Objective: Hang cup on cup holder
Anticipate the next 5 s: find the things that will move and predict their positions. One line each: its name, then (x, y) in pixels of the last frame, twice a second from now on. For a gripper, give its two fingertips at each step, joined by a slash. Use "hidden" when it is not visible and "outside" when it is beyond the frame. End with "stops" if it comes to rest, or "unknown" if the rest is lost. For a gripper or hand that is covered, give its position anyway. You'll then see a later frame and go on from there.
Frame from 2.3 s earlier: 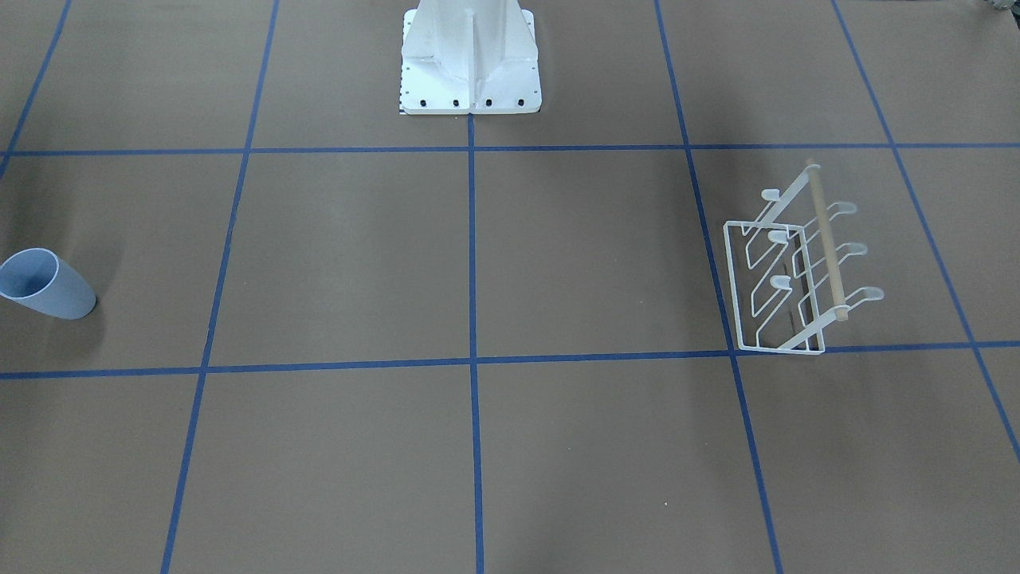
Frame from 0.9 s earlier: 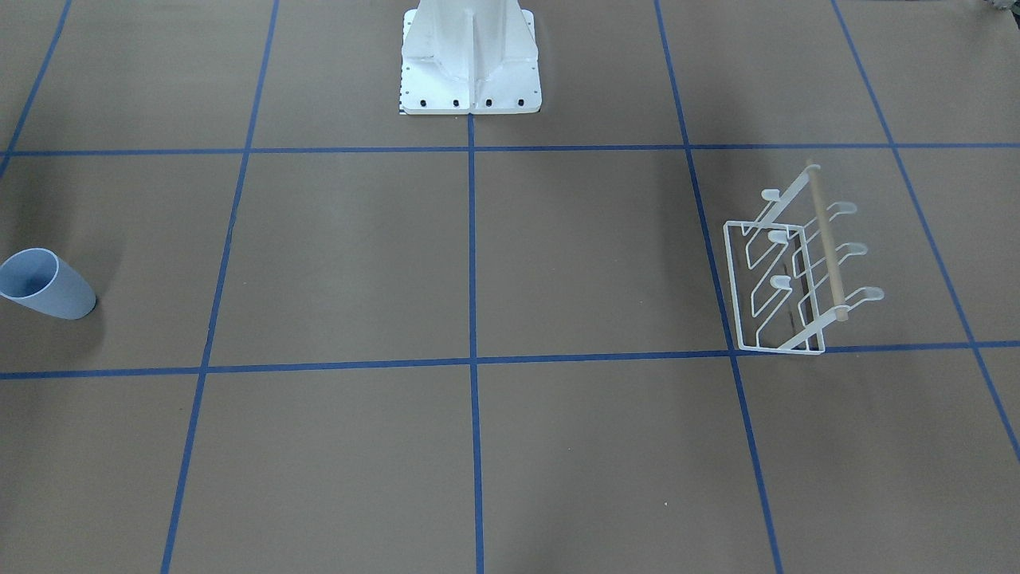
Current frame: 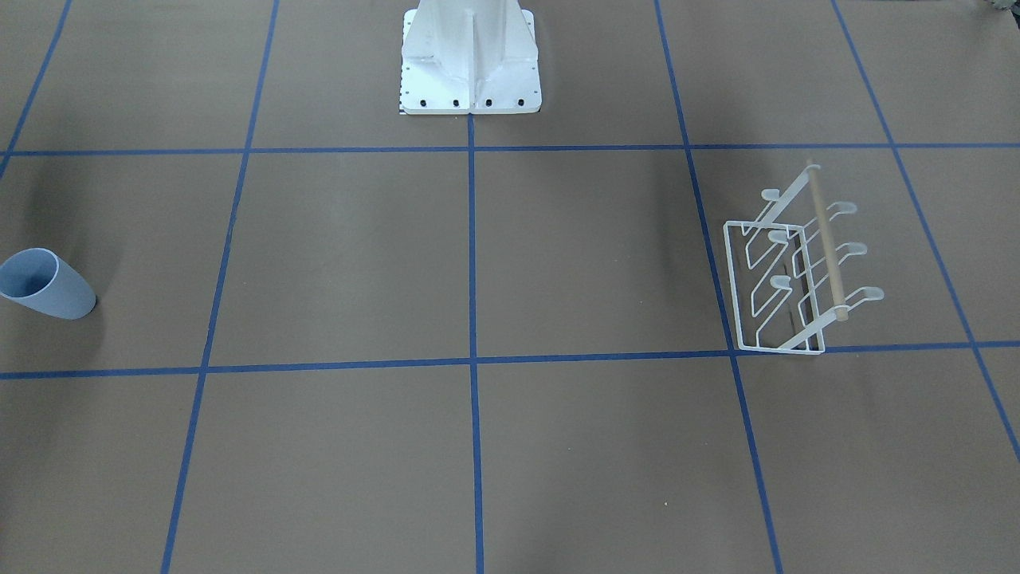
light blue cup: (46, 284) (46, 284) (46, 284) (46, 284) (49, 283) (53, 281) (70, 273) (119, 250) (167, 217) (212, 155) (257, 92)
robot's left gripper: outside outside outside outside outside outside outside outside (969, 227)/(918, 216) (815, 212)/(780, 191) (633, 157)/(604, 126)
robot's right gripper: outside outside (15, 269)/outside (31, 273)/outside (43, 274)/outside (30, 288)/(17, 293) (47, 282)/(45, 284) (89, 259)/(87, 261) (152, 233)/(150, 235) (198, 177)/(197, 179) (242, 119)/(241, 122)

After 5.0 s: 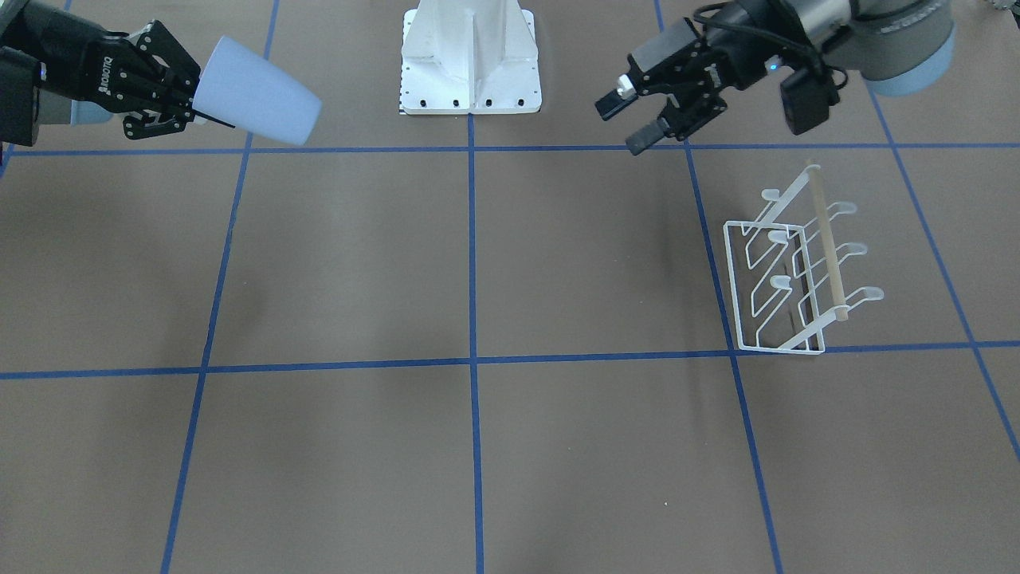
light blue cup: (257, 92) (316, 39) (343, 13) (347, 8) (351, 3) (354, 3) (357, 2) stops
robot's left gripper: (633, 157)/(604, 126) (488, 99)/(458, 56) (440, 31)/outside (436, 27)/outside (431, 27)/outside (426, 22)/outside (416, 11)/outside (408, 5)/outside (406, 3)/outside outside outside
robot's right gripper: (242, 119)/(241, 122) (307, 58)/(307, 63) (335, 23)/(335, 27) (332, 17)/(332, 22) (345, 13)/(345, 18) (351, 12)/(352, 17) (356, 13)/(356, 17) (358, 9)/(359, 14) stops

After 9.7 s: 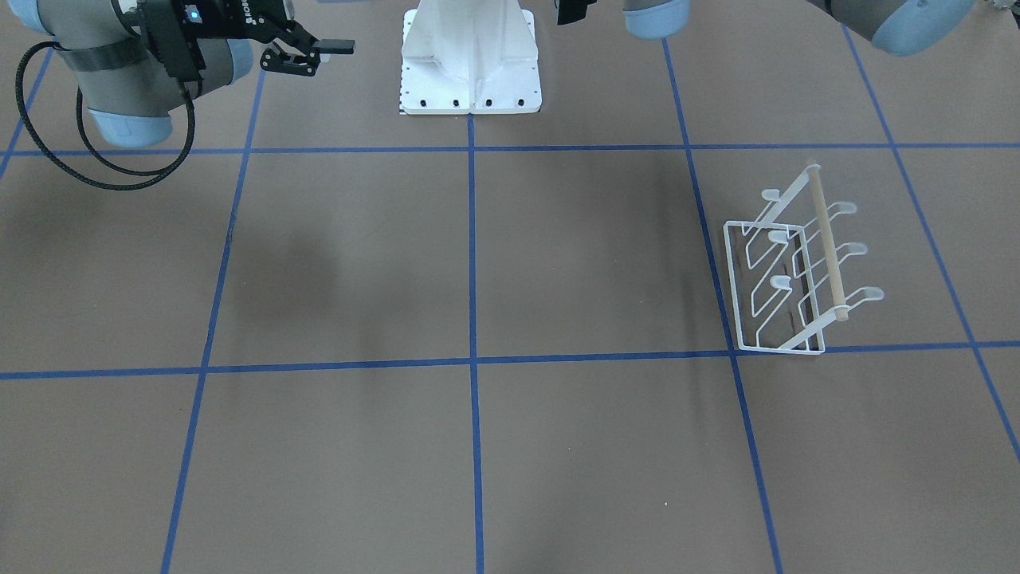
light blue cup: (367, 0) (380, 1) (408, 19) (447, 49) (534, 86) (596, 118) (656, 154) (713, 192) (771, 230) (790, 251) (794, 265)
robot's left gripper: outside outside (443, 34)/outside (489, 81)/(463, 44) (573, 88)/(533, 56) (655, 123)/(607, 104) (745, 147)/(688, 142) (791, 169)/(731, 170) (818, 213)/(759, 217) (825, 267)/(768, 270) (833, 280)/(776, 283)
robot's right gripper: outside/(349, 49) (289, 0)/(302, 80) (214, 113)/(214, 180) (124, 244)/(84, 294) (18, 324)/outside outside outside outside outside stops

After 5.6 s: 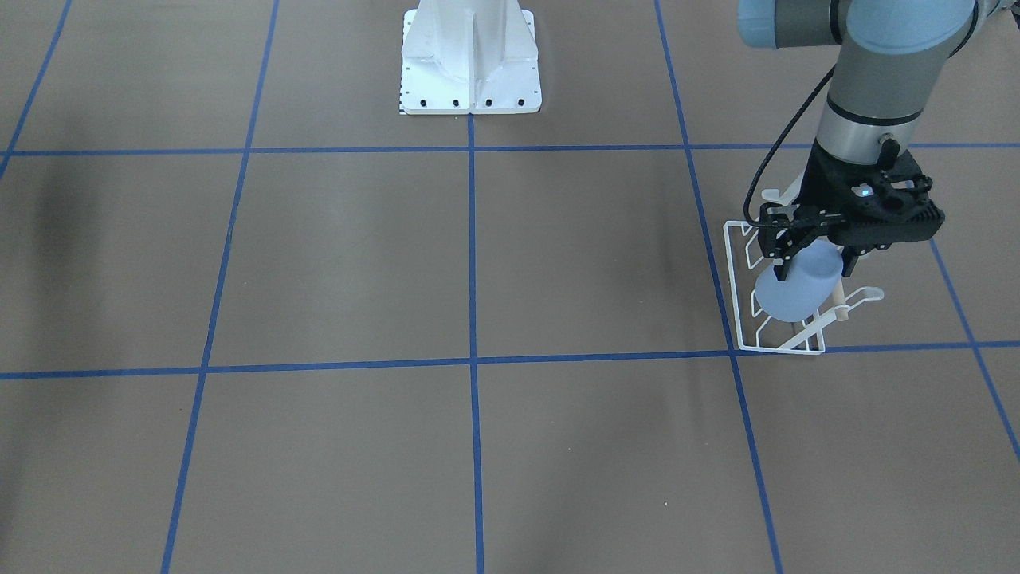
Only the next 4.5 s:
light blue cup: (798, 281) (798, 280) (796, 283) (789, 297) (765, 298) stops
robot's left gripper: (830, 278)/(774, 280) (826, 273)/(772, 275) (824, 277)/(772, 280) (821, 291)/(765, 293) (846, 290)/(780, 290) (959, 289)/(886, 281) outside/(1012, 263) outside outside outside

